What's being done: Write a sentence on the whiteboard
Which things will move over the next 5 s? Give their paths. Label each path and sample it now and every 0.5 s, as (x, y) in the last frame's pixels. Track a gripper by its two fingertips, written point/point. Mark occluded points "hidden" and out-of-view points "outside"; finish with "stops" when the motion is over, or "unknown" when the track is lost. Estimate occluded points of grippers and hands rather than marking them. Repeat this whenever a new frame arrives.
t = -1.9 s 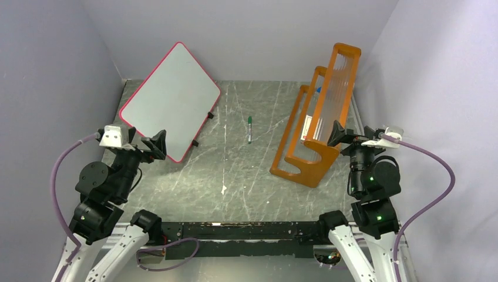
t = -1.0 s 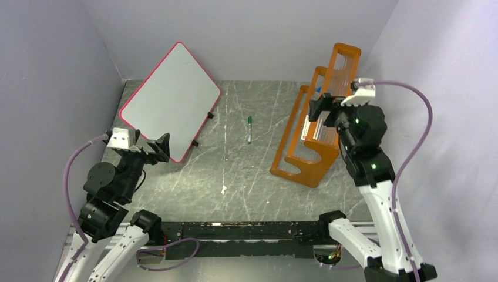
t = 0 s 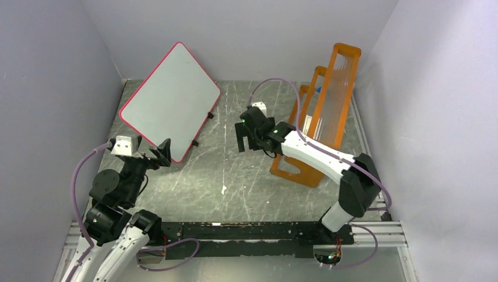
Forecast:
orange wooden rack: (318, 118) (318, 118) (338, 117) (355, 116) (362, 116) stops
small white box: (310, 129) (310, 129) (333, 132) (353, 134) (362, 134) stops
blue eraser block: (320, 90) (320, 90) (331, 91) (339, 92) stops
robot's left gripper: (141, 135)/(168, 137) (141, 135)/(168, 138) (143, 135)/(170, 138) (145, 135)/(171, 138) (146, 135)/(173, 137) (144, 138)/(170, 131) (150, 150)/(173, 139) (159, 151)/(174, 142) (187, 153)/(201, 145) (192, 150)/(201, 143) (192, 147)/(199, 141)
robot's right gripper: (242, 145)/(264, 141) (251, 158)/(271, 155) (274, 155)/(294, 158) (298, 152)/(318, 158) (303, 146)/(323, 154) (283, 142)/(303, 144) (272, 146)/(292, 145) stops

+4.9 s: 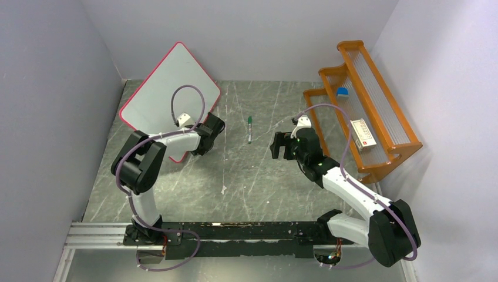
red-framed whiteboard: (170, 102) (173, 101) (194, 100) (206, 103) stops
white marker pen: (250, 130) (250, 130) (250, 130) (250, 130) (250, 130) hidden hidden hidden (256, 177) (248, 187) (248, 189)
green marker cap: (250, 120) (250, 120) (250, 120) hidden hidden hidden hidden hidden (259, 166) (245, 175) (244, 177)
robot's left gripper: (192, 148)/(199, 141) (195, 145)/(196, 144) (202, 150)/(203, 149) (209, 154)/(211, 153) (204, 153)/(206, 152) (195, 160)/(204, 157) (190, 163)/(203, 160) (188, 163)/(201, 158) (188, 161)/(201, 157) (188, 160)/(200, 156) (193, 159)/(203, 156)
robot's right gripper: (271, 146)/(291, 145) (270, 147)/(290, 145) (270, 147)/(290, 146) (267, 152)/(287, 150) (256, 145)/(275, 143) (248, 143)/(262, 141) (251, 137)/(254, 137) (270, 151)/(270, 151) (283, 174)/(283, 174) (250, 199)/(253, 197) (250, 195)/(268, 188)

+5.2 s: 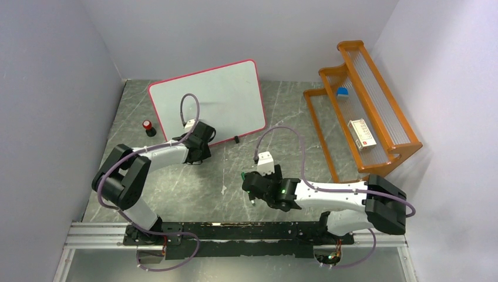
red-framed whiteboard: (209, 106) (216, 111) (230, 120) (237, 124) stops
white marker pen: (248, 189) (248, 189) (248, 189) (248, 189) (248, 189) (248, 189) (248, 189) (248, 187) (248, 179) (242, 171) (239, 169)
green marker cap: (244, 177) (244, 177) (244, 177) (244, 177) (244, 177) (244, 177) hidden hidden (241, 165) hidden hidden
robot's left gripper: (197, 156)/(205, 153) (208, 158)/(210, 157) (223, 169)/(225, 168) (228, 174)/(232, 173) (225, 182)/(239, 177) (209, 169)/(232, 166) (194, 143)/(218, 144) (194, 135)/(217, 139) (206, 139)/(225, 145) (223, 149)/(237, 154) (231, 151)/(236, 152)
robot's right gripper: (252, 187)/(271, 182) (259, 180)/(278, 176) (263, 175)/(285, 173) (262, 179)/(284, 177) (257, 186)/(278, 182) (249, 190)/(263, 185) (247, 192)/(255, 188) (250, 190)/(250, 190) (249, 180)/(249, 179) (241, 168)/(242, 167) (239, 166)/(239, 166)

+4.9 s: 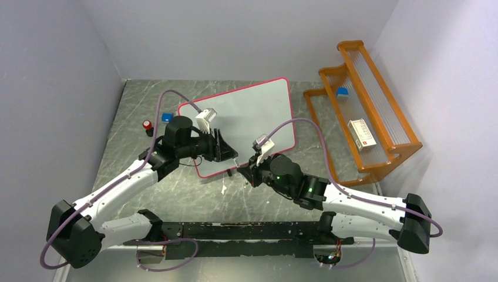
white marker pen: (240, 169) (237, 166) (233, 157) (233, 152) (233, 150) (233, 150) (235, 153) (238, 152) (259, 142) (277, 136) (283, 136)
robot's left gripper: (230, 151)/(237, 153) (232, 150)/(233, 150) (223, 144)/(224, 143) (220, 138)/(220, 138) (221, 137)/(221, 137) (221, 137)/(221, 137) (220, 140)/(219, 139) (211, 130)/(211, 130) (221, 155)/(223, 155) (234, 190)/(236, 191) (240, 196)/(241, 197)
robot's right gripper: (239, 167)/(239, 167) (236, 168)/(240, 165) (235, 161)/(250, 152) (234, 154)/(241, 150) (234, 153)/(237, 150) (234, 152)/(235, 151) (235, 154)/(235, 153) (245, 157)/(245, 156) (265, 147)/(266, 147) (283, 142)/(284, 141) (292, 142)/(293, 141)

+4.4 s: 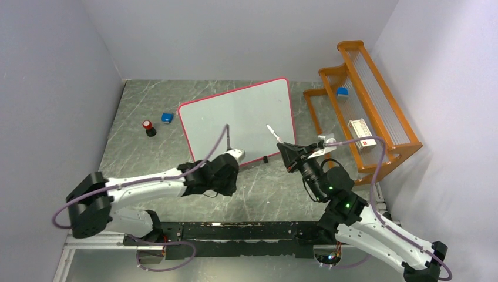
red-framed whiteboard: (239, 126) (239, 126) (239, 126) (239, 126) (239, 126) (239, 126) (239, 126) (239, 126) (245, 128) (253, 130) (255, 130)
white marker pen: (276, 136) (282, 136) (288, 136) (290, 133) (288, 133) (281, 131) (271, 134) (262, 136) (258, 134) (254, 130) (242, 132)
robot's left gripper: (234, 188)/(235, 189) (239, 196)/(241, 197) (237, 193)/(243, 198) (238, 161)/(259, 174) (204, 116)/(229, 125) (166, 103)/(190, 105) (166, 106)/(180, 106) (183, 105)/(187, 105) (192, 113)/(192, 113) (206, 120)/(207, 121) (207, 121)/(207, 121)
robot's right gripper: (280, 142)/(281, 142) (292, 142)/(293, 141) (293, 142)/(295, 141) (294, 140)/(295, 140) (292, 138)/(294, 138) (283, 136)/(285, 136) (271, 140)/(272, 140) (265, 140)/(267, 139) (263, 140)/(264, 140) (260, 136)/(261, 135) (240, 134)/(241, 133)

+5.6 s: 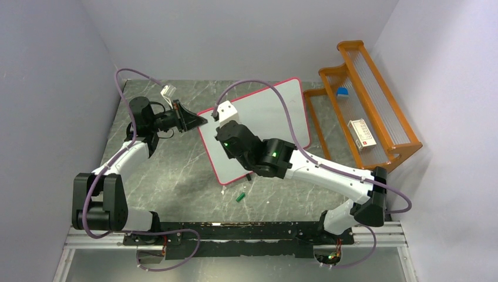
robot's right gripper: (226, 138)/(228, 137) (220, 137)/(222, 136) (215, 136)/(216, 136) (214, 136)/(215, 136) (212, 137)/(214, 137) (212, 138)/(214, 137) (214, 137)/(216, 136) (218, 136)/(220, 135) (219, 137)/(221, 137) (215, 139)/(216, 138) (213, 139)/(215, 138)

